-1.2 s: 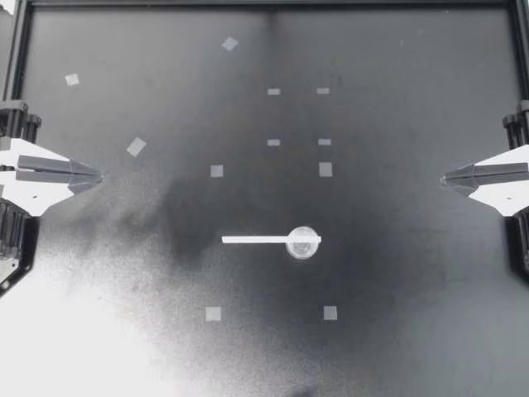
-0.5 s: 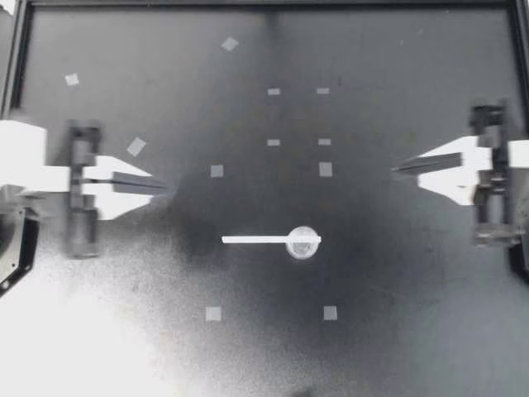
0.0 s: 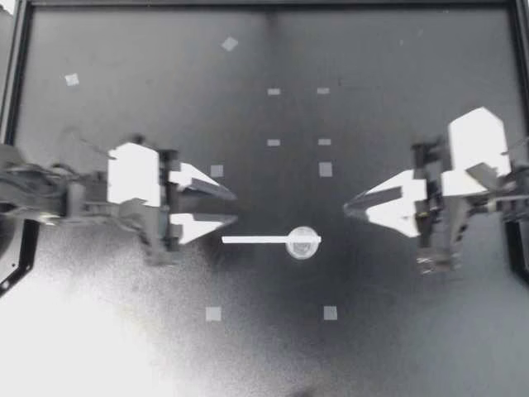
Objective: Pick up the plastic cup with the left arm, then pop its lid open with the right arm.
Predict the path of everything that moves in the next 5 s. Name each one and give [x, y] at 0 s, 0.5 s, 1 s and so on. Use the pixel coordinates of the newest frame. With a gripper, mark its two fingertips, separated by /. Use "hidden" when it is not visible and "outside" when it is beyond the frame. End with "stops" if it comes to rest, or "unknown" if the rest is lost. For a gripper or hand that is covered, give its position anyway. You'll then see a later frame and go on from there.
clear plastic cup: [303, 243] [303, 243] [303, 243] [303, 243] [303, 245] [305, 248] [305, 240] [275, 208] [270, 202] [269, 198] [269, 193]
clear plastic lid: [303, 242] [303, 242] [303, 242] [303, 242] [306, 245] [313, 248] [312, 240] [279, 208] [273, 202] [235, 202] [197, 201]
robot's left gripper: [226, 184]/[227, 218] [258, 212]/[257, 250] [279, 216]/[278, 257] [291, 216]/[290, 261] [295, 215]/[294, 261] [298, 217]/[297, 260] [298, 227]/[297, 244] [255, 189]/[255, 210] [259, 189]/[260, 210] stops
robot's right gripper: [357, 203]/[357, 203] [334, 226]/[334, 226] [325, 235]/[325, 235] [321, 241]/[321, 241] [320, 243]/[320, 243] [324, 244]/[324, 244] [333, 238]/[333, 236] [367, 204]/[362, 193] [314, 220]/[296, 211] [378, 212]/[342, 172] [369, 222]/[368, 157]

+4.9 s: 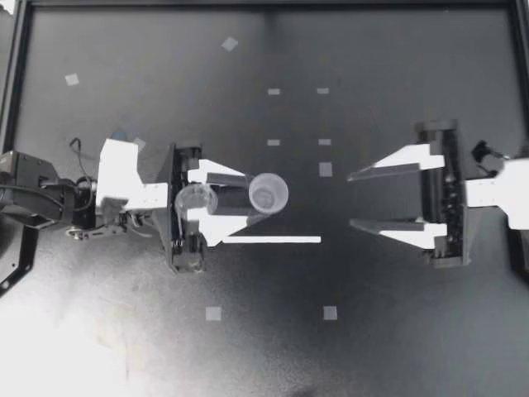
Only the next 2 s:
robot's right gripper: [363, 226]/[360, 161] [377, 224]/[375, 159] stops

